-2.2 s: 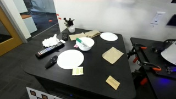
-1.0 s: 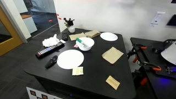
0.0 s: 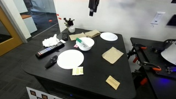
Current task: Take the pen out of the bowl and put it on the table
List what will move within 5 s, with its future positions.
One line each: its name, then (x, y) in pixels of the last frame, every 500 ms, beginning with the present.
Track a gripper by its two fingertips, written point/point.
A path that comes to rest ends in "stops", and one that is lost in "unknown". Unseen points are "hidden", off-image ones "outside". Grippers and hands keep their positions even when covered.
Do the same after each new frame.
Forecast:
green-capped marker pen: (82, 43) (82, 43) (82, 43) (82, 43) (82, 43) (82, 43) (82, 43) (82, 43) (82, 43) (83, 41) (83, 33)
gripper: (94, 12)/(91, 16) (92, 20)/(90, 25) (91, 26)/(88, 32) (90, 32)/(87, 38) (88, 34)/(85, 40) (86, 36)/(82, 42) (85, 38)/(81, 44) (84, 41)/(82, 44) (84, 43)/(83, 44) (84, 42)/(83, 43) (85, 33)/(84, 34)

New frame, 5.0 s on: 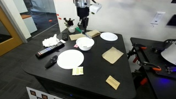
green-capped marker pen: (83, 33) (91, 33) (99, 33) (106, 37) (108, 44) (104, 49) (101, 55) (100, 59) (99, 62) stops
gripper: (85, 33)/(84, 34) (90, 25)/(89, 26) (96, 28)/(96, 29) (108, 37)/(109, 39) (108, 44)/(109, 46) (104, 49)/(105, 51) (102, 54)/(102, 56) (101, 59)/(101, 61) (100, 58)/(101, 64) (99, 52)/(100, 62) (101, 41)/(101, 51)

